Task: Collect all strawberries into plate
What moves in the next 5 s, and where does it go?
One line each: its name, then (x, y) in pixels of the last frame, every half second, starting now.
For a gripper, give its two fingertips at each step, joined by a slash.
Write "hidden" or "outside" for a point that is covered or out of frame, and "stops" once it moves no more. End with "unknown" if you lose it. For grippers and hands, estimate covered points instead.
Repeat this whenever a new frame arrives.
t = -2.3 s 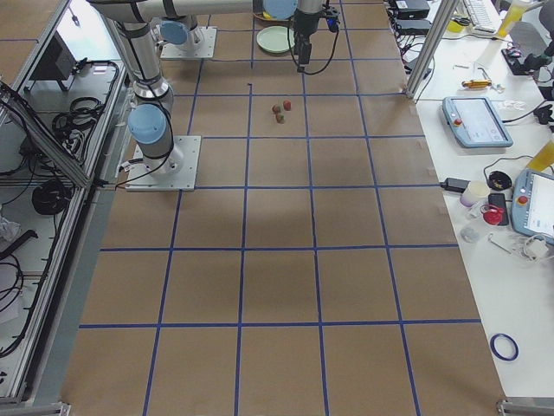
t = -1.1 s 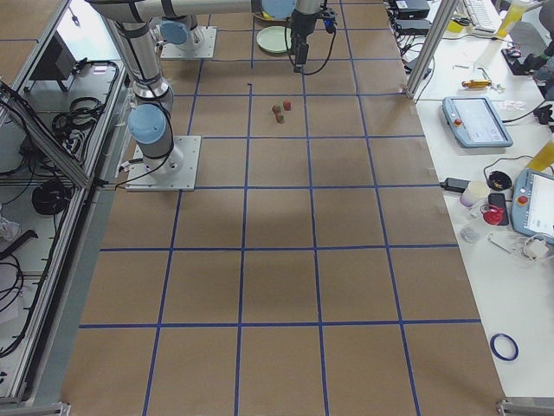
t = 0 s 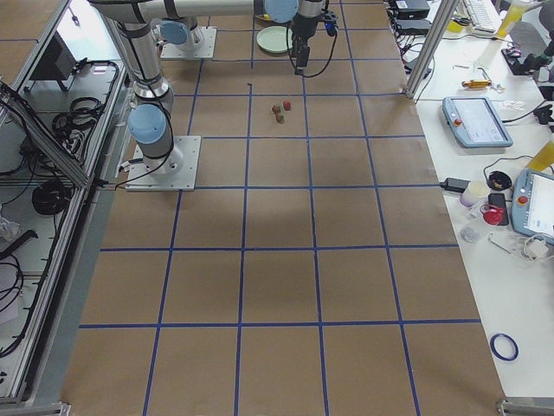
robot's right gripper: (294, 58)/(298, 74) (299, 62)/(302, 78) (297, 74)/(302, 90) (291, 92)/(295, 109) (286, 99)/(284, 115) (289, 103)/(282, 117) (294, 104)/(282, 116) (296, 107)/(282, 117) (290, 112)/(277, 120) (286, 114)/(276, 120) (284, 116)/(280, 120)

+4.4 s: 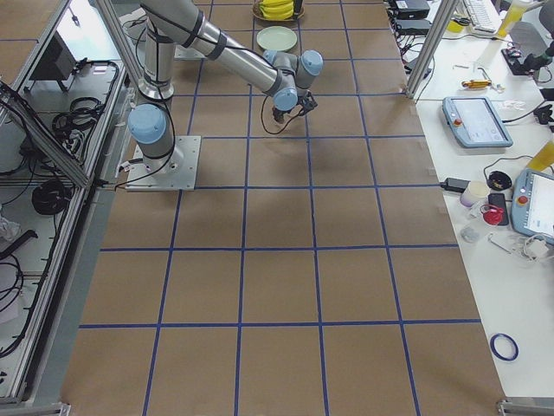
brownish-red strawberry: (280, 118) (280, 117) (282, 104) (284, 90) (286, 76) (283, 78) (278, 82) (275, 85) stops
robot's right gripper: (287, 113)/(276, 120) (284, 116)/(280, 120) (291, 111)/(288, 114) (301, 85)/(298, 89) (289, 72)/(288, 77) (284, 73)/(283, 79) (281, 78)/(280, 83) (285, 68)/(282, 82) (291, 65)/(289, 81) (286, 84)/(290, 100) (284, 96)/(290, 112)

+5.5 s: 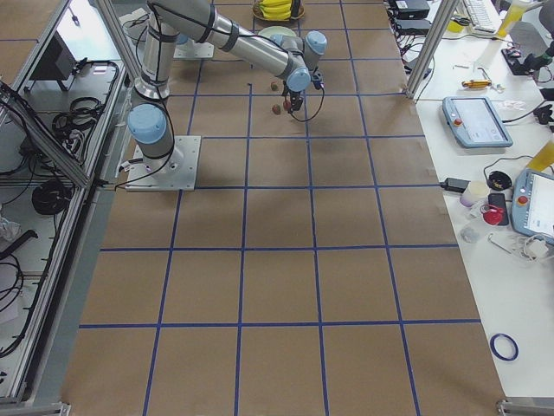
red strawberry: (287, 105) (287, 105) (288, 105) (288, 102) (289, 92) (289, 82) (289, 77) (289, 78) (289, 78) (289, 78) hidden
robot's right gripper: (284, 97)/(289, 113) (284, 96)/(289, 112) (284, 102)/(286, 110) (290, 97)/(292, 103) (294, 80)/(297, 86) (288, 74)/(291, 80) (285, 75)/(288, 81) (285, 66)/(292, 81) (289, 66)/(298, 80) (290, 81)/(297, 95) (276, 94)/(282, 109)

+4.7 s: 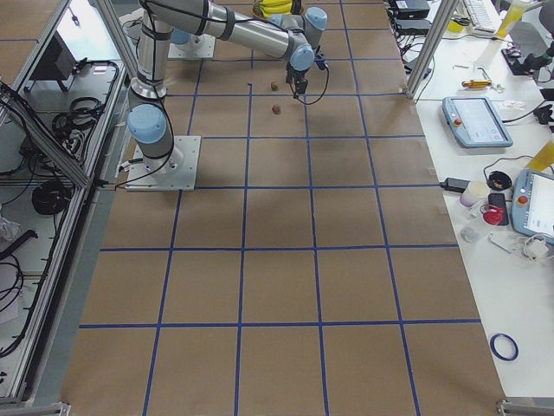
brownish-red strawberry: (276, 109) (276, 109) (276, 109) (278, 106) (286, 94) (294, 81) (298, 70) (287, 62) (282, 60) (281, 64) (279, 67)
robot's left gripper: (290, 15)/(289, 27) (288, 18)/(288, 30) (287, 19)/(287, 31) (287, 19)/(286, 31) (288, 18)/(287, 30) (291, 15)/(290, 27) (291, 10)/(292, 22) (292, 5)/(293, 16) stops
robot's right gripper: (286, 85)/(293, 100) (274, 97)/(280, 111) (271, 101)/(276, 115) (270, 104)/(274, 115) (275, 106)/(277, 110) (295, 90)/(296, 94) (296, 65)/(298, 70) (287, 56)/(288, 60) (278, 58)/(279, 63) (275, 64)/(277, 69) (277, 60)/(281, 70)

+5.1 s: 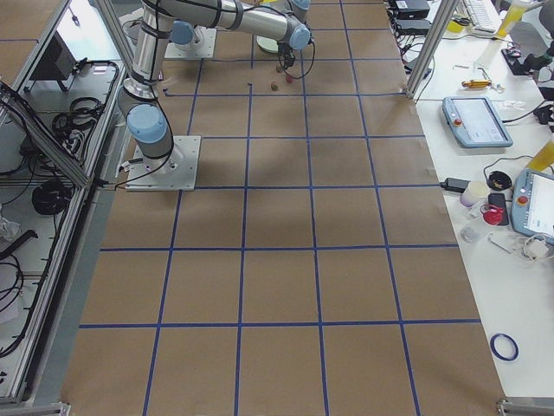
brownish-red strawberry: (279, 68) (279, 68) (279, 68) (279, 68) (279, 68) (279, 68) (280, 66) (282, 63) (282, 53) (282, 41) (281, 31)
robot's left gripper: (292, 6)/(293, 18) (293, 6)/(293, 18) (294, 14)/(293, 26) (293, 33)/(292, 44) (286, 54)/(284, 64) (282, 64)/(279, 73) (278, 65)/(277, 69) (280, 62)/(279, 65) (286, 37)/(285, 40) (281, 25)/(280, 29) (279, 24)/(277, 31)
robot's right gripper: (278, 59)/(283, 70) (287, 47)/(292, 62) (295, 46)/(297, 62) (296, 52)/(297, 67) (296, 54)/(296, 70) stops

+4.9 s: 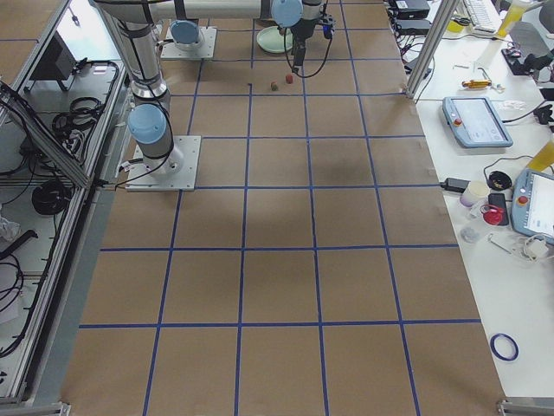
red strawberry: (289, 78) (289, 78) (289, 78) (289, 78) (289, 78) (290, 77) (290, 77) hidden hidden (279, 33) (277, 32)
brownish-red strawberry: (281, 31) (277, 33) (272, 35) stops
robot's left gripper: (279, 24)/(276, 30) (290, 26)/(288, 36) (295, 46)/(294, 56) (291, 64)/(289, 73) (286, 75)/(284, 81) (286, 79)/(284, 83) (289, 74)/(288, 78) (295, 47)/(293, 51) (284, 31)/(281, 35) (285, 30)/(279, 39) (286, 45)/(283, 55)

